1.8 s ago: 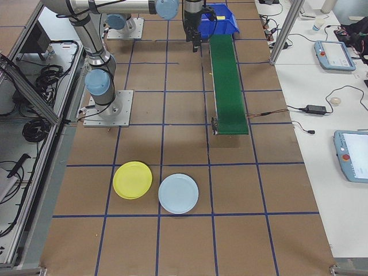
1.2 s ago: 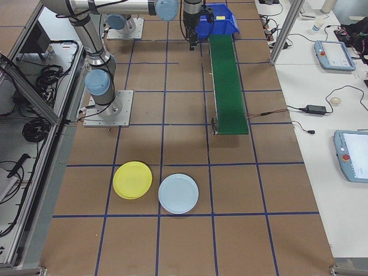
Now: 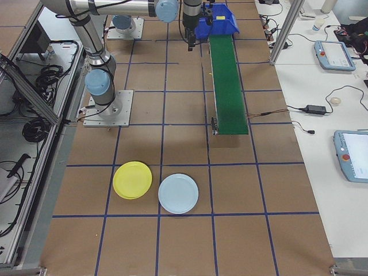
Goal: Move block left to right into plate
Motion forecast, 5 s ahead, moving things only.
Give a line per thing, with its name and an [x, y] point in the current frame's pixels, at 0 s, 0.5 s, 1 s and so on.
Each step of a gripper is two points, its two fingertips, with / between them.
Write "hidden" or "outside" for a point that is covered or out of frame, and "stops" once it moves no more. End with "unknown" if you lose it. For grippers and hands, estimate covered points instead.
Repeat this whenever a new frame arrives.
robot's left gripper: [209, 1]/[212, 8] [209, 8]/[211, 15] [208, 13]/[210, 20] [206, 17]/[209, 23] [207, 18]/[209, 24] [207, 19]/[208, 25] [206, 22]/[208, 27] [207, 24]/[208, 27] [209, 21]/[209, 23] [213, 7]/[213, 9] [218, 4]/[219, 6]

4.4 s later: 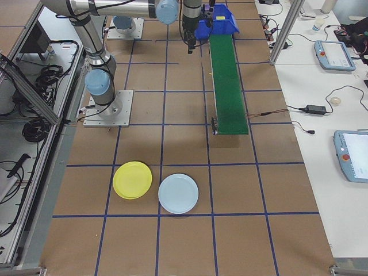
purple block: [211, 9] [215, 7] [217, 18] [219, 31] [220, 37] [221, 41] [222, 44] [222, 47] [222, 50] [223, 53] [223, 57]
robot's left gripper: [212, 10]/[212, 12] [217, 3]/[218, 5] [221, 19]/[223, 21] [222, 29]/[223, 33] [221, 27]/[223, 33] [224, 14]/[226, 21] [227, 6]/[230, 13] [224, 12]/[225, 19] [223, 19]/[224, 25] [225, 15]/[226, 22] [222, 20]/[223, 25]

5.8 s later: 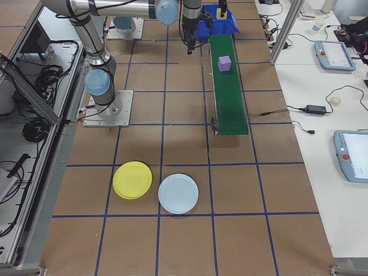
purple block: [224, 63] [225, 67] [225, 71] [226, 76] [227, 80] [227, 84] [228, 89] [228, 95] [224, 111] [205, 147] [188, 182]
yellow block: [221, 14] [221, 4] hidden hidden hidden [217, 32] [217, 36] [218, 39] [218, 42] [218, 46] [219, 50]
robot's left gripper: [222, 15]/[223, 18] [222, 3]/[223, 6] [221, 13]/[221, 16] [221, 25]/[221, 29] [219, 30]/[219, 34] [218, 29]/[217, 36] [221, 23]/[220, 31] outside/[216, 8] outside outside outside
robot's right gripper: [186, 42]/[190, 54] [186, 42]/[190, 54] [188, 46]/[192, 58] [207, 66]/[210, 79] [221, 72]/[223, 85] [225, 76]/[227, 90] [226, 79]/[228, 92] [227, 92]/[228, 96] [226, 106]/[229, 109] [205, 150]/[209, 155] [183, 173]/[191, 190]

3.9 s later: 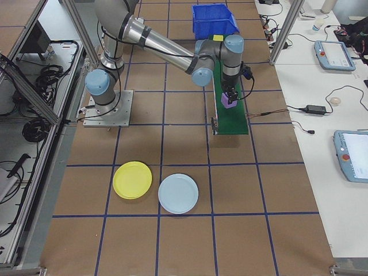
purple block: [229, 101] [210, 138] [192, 175] [185, 183] [182, 183] [178, 183] stops
yellow block: [218, 41] [218, 45] [218, 49] [219, 52] [220, 55] [220, 58] [221, 62] [221, 66] [222, 70] [222, 74] [223, 79]
robot's right gripper: [227, 99]/[229, 103] [214, 137]/[217, 142] [186, 170]/[195, 185] [180, 176]/[188, 192] [191, 163]/[199, 179] [210, 124]/[217, 138] [227, 77]/[229, 90] [231, 63]/[230, 76] [228, 60]/[226, 74] [226, 65]/[224, 78] [224, 79]/[224, 84]

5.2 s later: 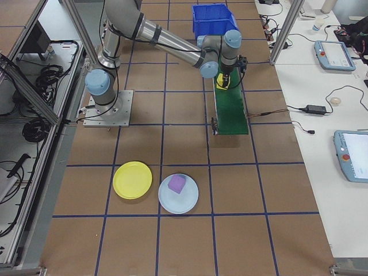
yellow block: [223, 82] [218, 90] [202, 106] [166, 138] [142, 161] [133, 169] [125, 178] [122, 180] stops
robot's right gripper: [225, 81]/[225, 85] [224, 86]/[224, 89] [209, 105]/[210, 108] [172, 141]/[172, 146] [132, 161]/[132, 168] [126, 166]/[125, 174] [133, 165]/[131, 184] [140, 163]/[139, 182] [165, 143]/[165, 161] [195, 99]/[196, 114] [203, 52]/[202, 65]

